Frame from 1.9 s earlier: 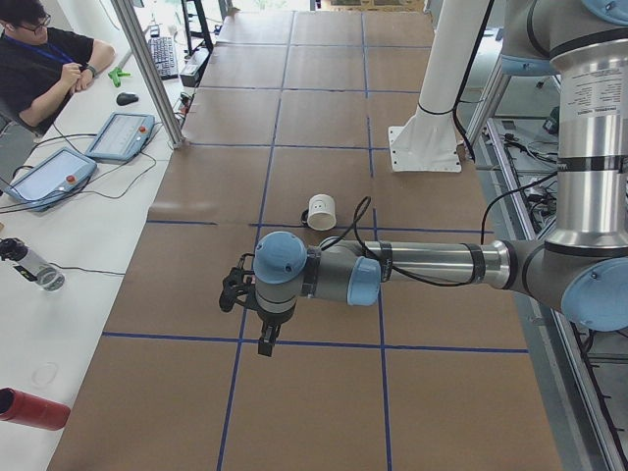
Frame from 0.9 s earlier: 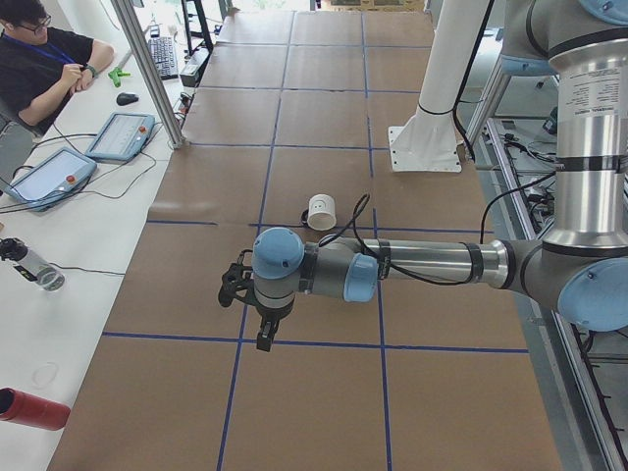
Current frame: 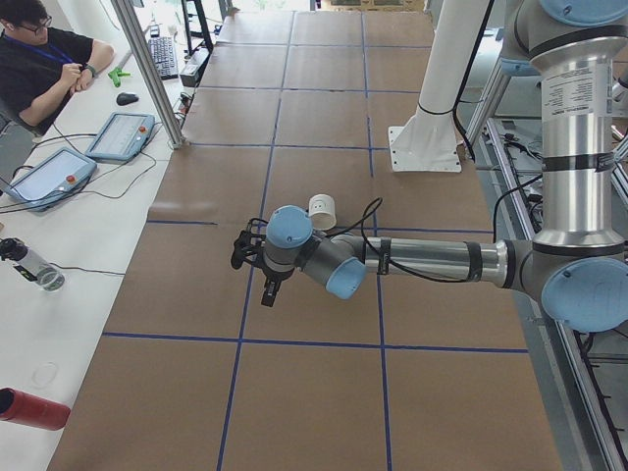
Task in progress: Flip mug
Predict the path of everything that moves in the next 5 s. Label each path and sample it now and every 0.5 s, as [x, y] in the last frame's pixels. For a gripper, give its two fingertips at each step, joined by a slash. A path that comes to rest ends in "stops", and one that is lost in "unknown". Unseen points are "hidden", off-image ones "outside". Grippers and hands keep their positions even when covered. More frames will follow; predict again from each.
white mug with black handle: [320, 212] [320, 212] [320, 212] [320, 212] [320, 208] [320, 191] [320, 173] [314, 155] [309, 142] [308, 135] [310, 131]
robot's left gripper: [268, 298]/[278, 267] [287, 276]/[291, 247] [306, 250]/[307, 222] [316, 227]/[316, 201] [315, 221]/[315, 196] [320, 208]/[320, 192] [328, 172]/[329, 170] [314, 143]/[314, 141] [305, 126]/[305, 124] [303, 116]/[303, 115] [313, 122]/[313, 121]

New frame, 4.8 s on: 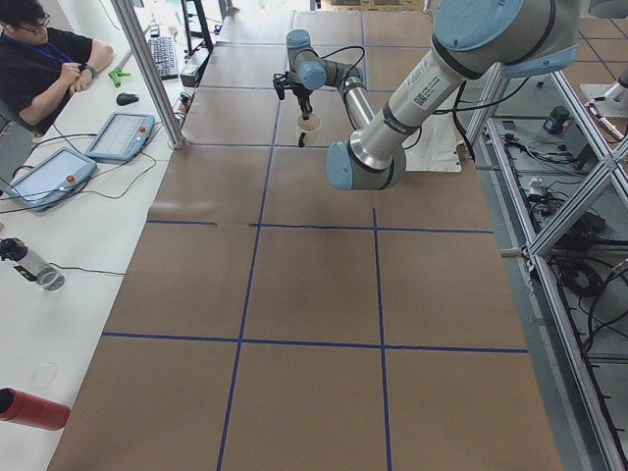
white mug with black handle: [308, 130] [314, 133] [320, 137] stops
robot's left gripper: [308, 121]/[308, 120] [321, 123]/[321, 121] [322, 128]/[322, 127] [321, 132]/[319, 126] [319, 121]/[315, 105] [294, 137]/[296, 118] [262, 200]/[273, 181] [259, 280]/[276, 255] [276, 341]/[290, 309] stops

